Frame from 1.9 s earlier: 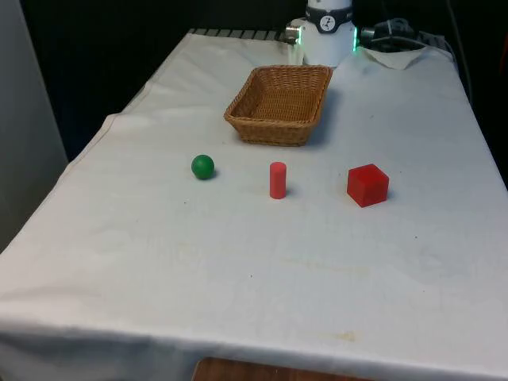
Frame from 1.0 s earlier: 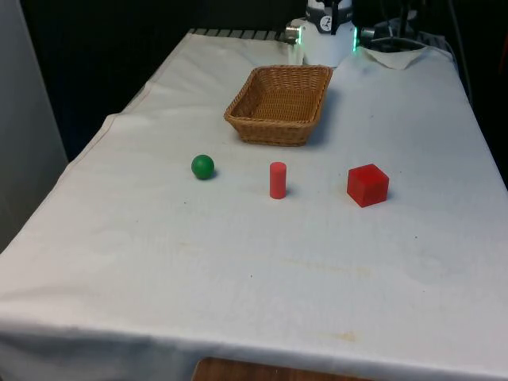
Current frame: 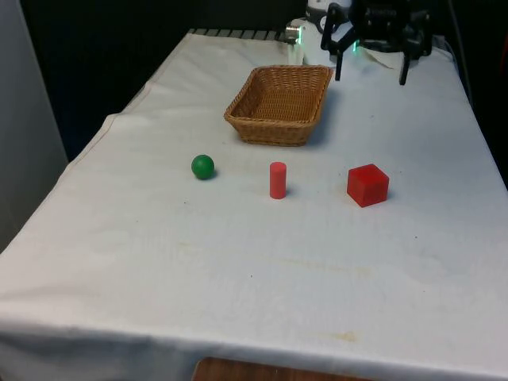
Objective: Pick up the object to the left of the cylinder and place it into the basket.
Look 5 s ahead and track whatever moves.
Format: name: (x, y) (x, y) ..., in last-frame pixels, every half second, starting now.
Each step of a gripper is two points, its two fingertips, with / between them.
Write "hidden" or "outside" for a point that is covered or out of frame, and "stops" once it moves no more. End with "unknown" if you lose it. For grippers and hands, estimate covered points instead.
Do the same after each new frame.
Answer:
red cube: (367, 185) (367, 185) (367, 185) (367, 185) (367, 185) (367, 185) (367, 185) (367, 185) (367, 185) (366, 182) (359, 167)
robot gripper: (337, 79)/(402, 83) (340, 100)/(403, 105) (341, 118)/(402, 123) (340, 129)/(401, 133) (342, 135)/(401, 136) (347, 148)/(405, 147) (350, 159)/(404, 154) (351, 171)/(401, 166) (347, 184)/(392, 177) (351, 186)/(382, 172) (344, 171)/(374, 157)

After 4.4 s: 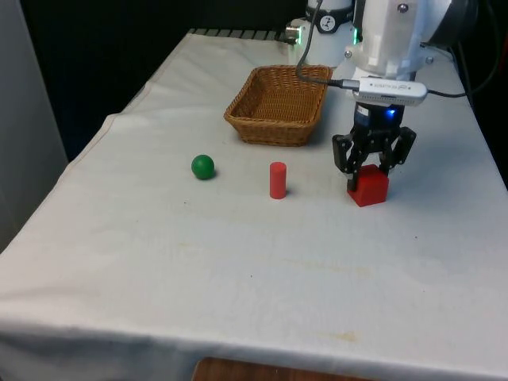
red cube: (367, 185) (360, 170) (353, 156) (346, 141) (341, 116) (335, 100) (331, 92) (320, 92) (308, 89) (297, 89) (287, 91)
robot gripper: (352, 189)/(383, 175) (345, 174)/(376, 160) (338, 160)/(369, 145) (330, 145)/(361, 130) (326, 120)/(356, 104) (320, 104)/(350, 88) (317, 96)/(346, 81) (306, 96)/(334, 81) (295, 93)/(321, 78) (285, 92)/(309, 78) (275, 95)/(298, 80)

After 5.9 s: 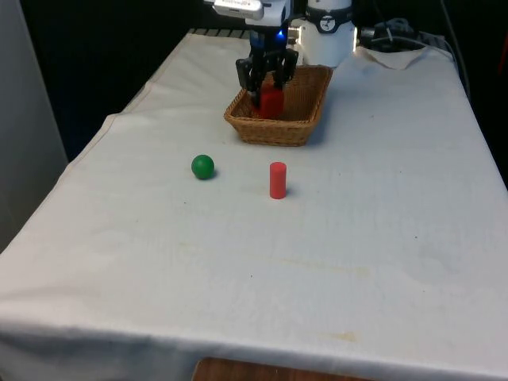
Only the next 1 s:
red cube: (268, 102) (265, 112) (264, 112)
robot gripper: (256, 105)/(278, 90) (252, 105)/(283, 96) (248, 98)/(285, 90)

